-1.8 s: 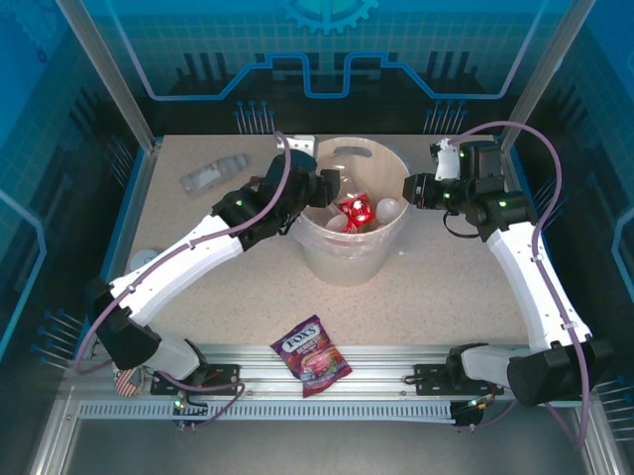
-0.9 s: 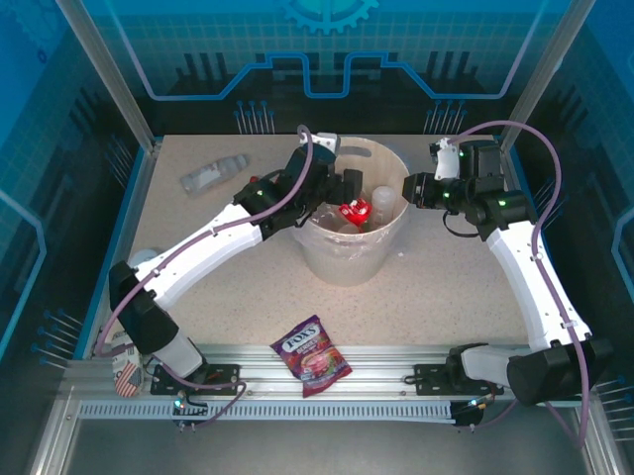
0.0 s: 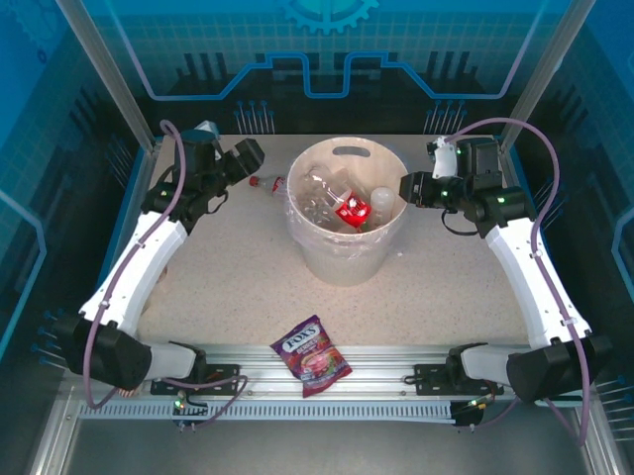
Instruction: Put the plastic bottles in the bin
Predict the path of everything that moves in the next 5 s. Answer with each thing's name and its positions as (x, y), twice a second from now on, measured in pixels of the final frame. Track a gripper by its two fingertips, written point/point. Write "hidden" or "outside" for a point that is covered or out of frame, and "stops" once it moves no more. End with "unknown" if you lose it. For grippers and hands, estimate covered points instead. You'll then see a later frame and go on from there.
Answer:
red-capped cola bottle: (288, 187) (288, 187) (287, 189) (286, 190) (281, 188) (258, 170) (215, 148) (270, 137) (323, 154) (338, 175) (344, 185)
robot's left gripper: (228, 168)/(256, 151) (239, 193)/(256, 165) (259, 197)/(272, 169) (268, 206)/(277, 182) (268, 205)/(274, 186) (245, 178)/(251, 160) (187, 152)/(197, 135) (233, 116)/(251, 106) (313, 143)/(333, 140) (330, 160)/(350, 158) (334, 176)/(353, 174)

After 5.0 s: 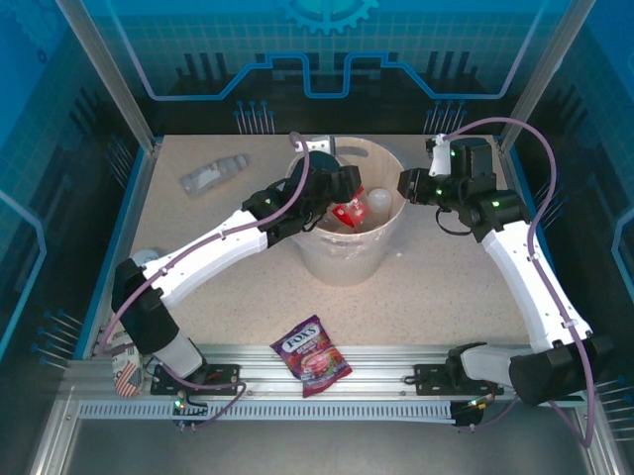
red-capped cola bottle: (344, 185) (347, 188) (348, 188) (358, 185) stops
white-capped bottle with white label: (213, 174) (213, 174) (213, 174) (213, 174) (213, 174) (213, 174) (213, 174) (213, 175) (215, 177) (219, 186) (218, 182)
robot's left gripper: (334, 176)/(353, 173) (334, 176)/(363, 174) (334, 176)/(361, 176) (344, 174)/(373, 175) (330, 147)/(368, 152) (234, 126)/(270, 119) (193, 149)/(223, 137) (199, 163)/(229, 157) (201, 175)/(232, 172) (218, 179)/(250, 180) (217, 175)/(246, 183)

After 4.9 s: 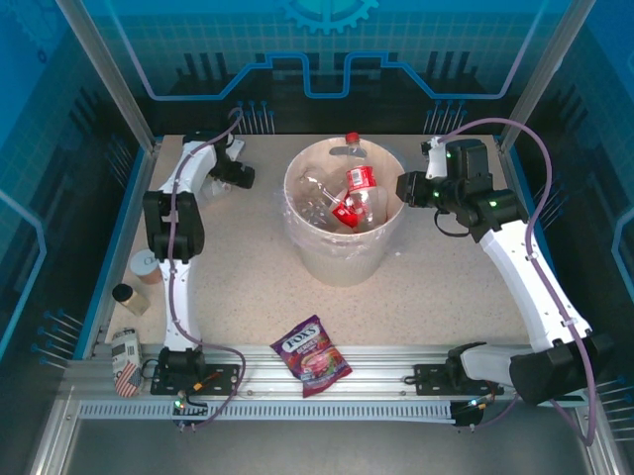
white-capped bottle with white label: (218, 184) (216, 170) (213, 155) (211, 141) (281, 147) (325, 162) (338, 184) (343, 194) stops
robot's left gripper: (217, 176)/(246, 184) (220, 188)/(247, 192) (223, 190)/(242, 192) (203, 144)/(225, 140) (270, 126)/(287, 119) (324, 170)/(343, 163) (328, 181)/(347, 174) (319, 181)/(354, 176) (325, 185)/(347, 184) (310, 173)/(342, 173) (194, 173)/(234, 165)
robot's right gripper: (399, 184)/(407, 185) (399, 185)/(408, 185) (399, 185)/(408, 185) (399, 185)/(408, 186) (398, 185)/(407, 185) (395, 186)/(403, 186) (395, 186)/(403, 186) (391, 179)/(405, 178) (383, 179)/(397, 178) (384, 179)/(400, 177) (420, 195)/(455, 197)

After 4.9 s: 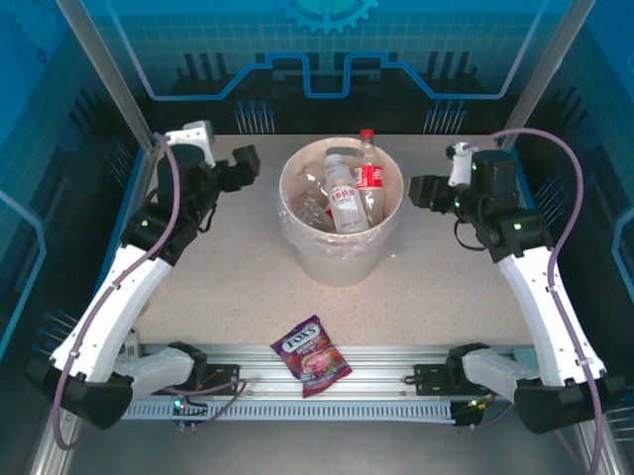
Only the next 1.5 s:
robot's left gripper: (209, 158)/(249, 150) (191, 231)/(226, 224) (199, 219)/(232, 215) (204, 222)/(237, 221)
robot's right gripper: (414, 183)/(440, 183) (426, 229)/(461, 232) (421, 226)/(456, 226) (414, 224)/(448, 222)

